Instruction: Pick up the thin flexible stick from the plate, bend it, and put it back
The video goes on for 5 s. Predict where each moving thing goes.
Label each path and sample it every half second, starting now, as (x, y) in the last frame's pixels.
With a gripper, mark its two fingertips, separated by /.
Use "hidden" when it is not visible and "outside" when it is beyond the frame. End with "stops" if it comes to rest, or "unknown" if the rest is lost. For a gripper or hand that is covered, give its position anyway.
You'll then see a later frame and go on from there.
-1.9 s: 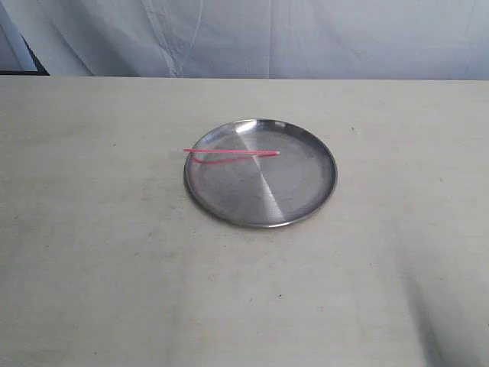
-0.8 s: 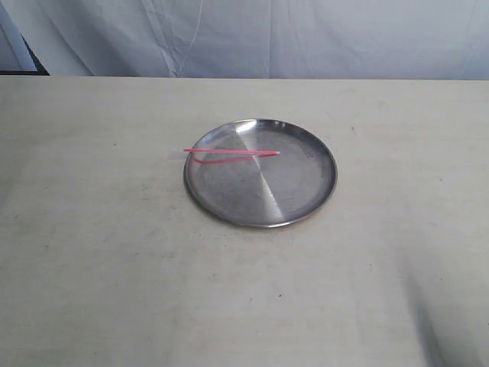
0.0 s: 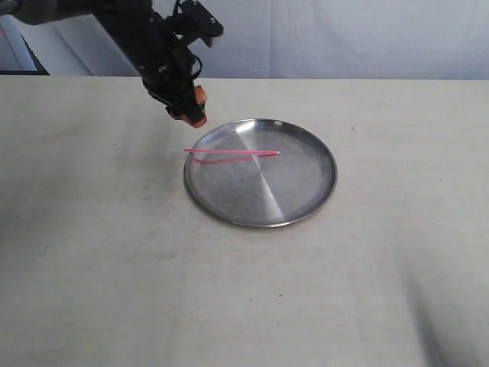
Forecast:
pink flexible stick: (228, 151) (228, 151) (228, 151) (228, 151) (228, 151) (228, 151) (228, 151) (230, 149) (238, 135) (300, 113) (328, 147)
robot's left gripper: (188, 101)/(206, 125) (219, 130)/(232, 155) (209, 122)/(214, 150) (224, 125)/(220, 153) (223, 142)/(221, 169) (216, 138)/(216, 165) (210, 138)/(213, 162) (210, 154)/(211, 162) (220, 143)/(221, 145) (278, 135)/(279, 138) (305, 191)/(305, 193)

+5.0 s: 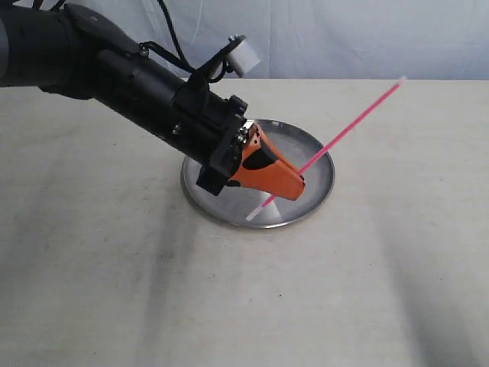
pink flexible stick: (328, 147) (337, 167) (344, 173) (344, 166) (342, 168) (341, 170) (339, 172) (340, 178) (342, 183) (344, 186) (345, 187)
robot's left gripper: (305, 191)/(305, 193) (316, 218)/(316, 221) (320, 223)/(320, 226) (322, 212)/(322, 215) (313, 223)/(313, 226) (293, 244)/(293, 248) (291, 248)/(290, 250) (289, 249)/(289, 251) (309, 255)/(308, 258) (324, 242)/(323, 245) (333, 235)/(332, 238)
robot's right gripper: outside outside outside (364, 92)/(380, 116) (353, 104)/(354, 105) (354, 101)/(355, 102) (348, 113)/(349, 114) (346, 124)/(346, 125) (349, 122)/(349, 123) (347, 132)/(348, 133) (342, 146)/(343, 146)

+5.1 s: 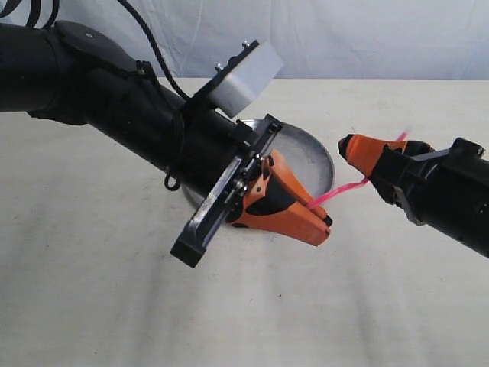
pink flexible stick: (345, 187) (335, 177) (302, 167) (291, 153) (280, 138) (271, 144) (254, 169) (238, 189) (226, 179) (225, 160) (222, 154)
robot's left gripper: (333, 234)/(332, 237) (327, 225)/(326, 228) (300, 211)/(299, 213) (266, 173)/(265, 175) (263, 139)/(263, 141) (260, 129)/(260, 131) (248, 151)/(248, 152) (240, 177)/(240, 178) (230, 159)/(230, 161) (222, 142)/(222, 145) (225, 126)/(225, 128)
robot's right gripper: (342, 147)/(343, 147) (331, 137)/(332, 138) (285, 115)/(286, 115) (277, 121)/(278, 122) (269, 135)/(270, 135) (258, 149)/(260, 149) (238, 175)/(238, 174) (219, 196)/(220, 195) (202, 184)/(203, 183) (202, 165)/(203, 164) (201, 160)/(202, 158)

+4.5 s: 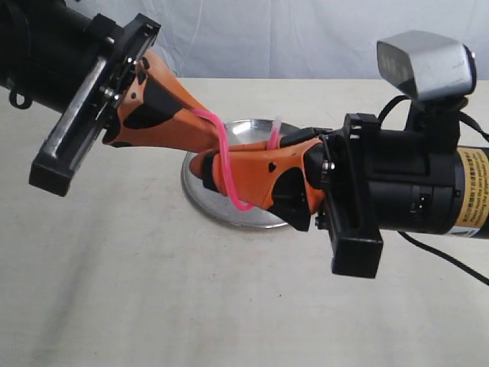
pink flexible stick: (225, 160) (222, 154) (220, 149) (217, 148) (218, 151) (219, 154) (224, 148) (225, 146) (224, 146) (223, 139) (227, 136)
robot's left gripper: (222, 142)/(222, 145) (225, 126)/(225, 128) (228, 123)/(228, 125) (232, 122)/(232, 123) (230, 129)/(230, 131) (230, 136)/(230, 137) (238, 133)/(238, 133) (240, 129)/(240, 129) (240, 129)/(241, 129) (240, 121)/(240, 122) (223, 110)/(224, 111)
robot's right gripper: (202, 165)/(203, 164) (201, 160)/(202, 158) (199, 170)/(200, 168) (190, 176)/(190, 173) (193, 180)/(193, 177) (196, 181)/(196, 178) (201, 173)/(201, 170) (201, 171)/(201, 168) (201, 171)/(201, 168) (200, 159)/(201, 157) (215, 146)/(216, 145)

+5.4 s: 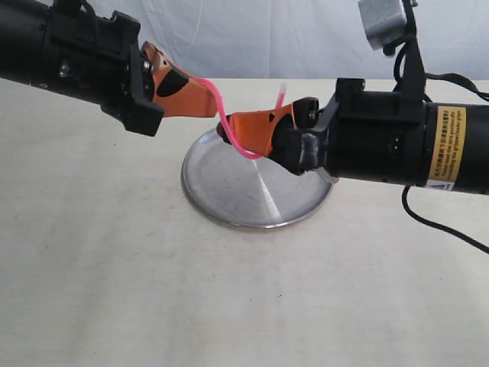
pink flexible stick: (228, 131) (231, 135) (238, 141) (235, 122) (233, 121) (232, 120) (235, 141) (239, 168) stops
robot's left gripper: (218, 102)/(218, 103) (204, 112)/(205, 113) (211, 140)/(212, 141) (205, 130)/(206, 131) (196, 136)/(197, 136) (207, 134)/(208, 134) (229, 157)/(230, 157) (228, 162)/(250, 167) (213, 90)/(214, 90) (128, 78)/(128, 79) (121, 87)/(121, 87)
robot's right gripper: (221, 130)/(222, 130) (231, 132)/(232, 132) (247, 134)/(248, 134) (237, 142)/(264, 144) (308, 84)/(341, 91) (359, 100)/(394, 105) (363, 117)/(398, 121) (363, 117)/(399, 121) (385, 139)/(385, 139) (390, 172)/(390, 172) (398, 163)/(398, 163)

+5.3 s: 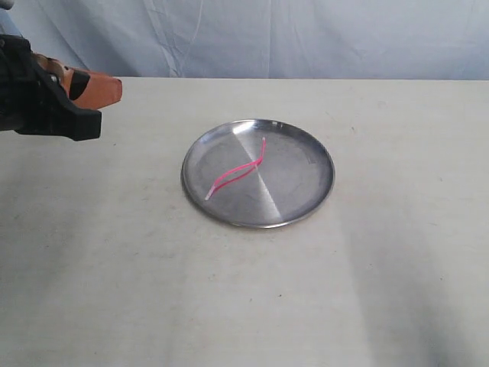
robot's left gripper: (121, 87)/(121, 87) (121, 87)/(121, 87) (121, 87)/(121, 87) (121, 87)/(121, 87) (121, 87)/(121, 87) (121, 87)/(121, 87) (121, 87)/(121, 87) (121, 87)/(121, 87) (35, 55)/(36, 55) outside outside

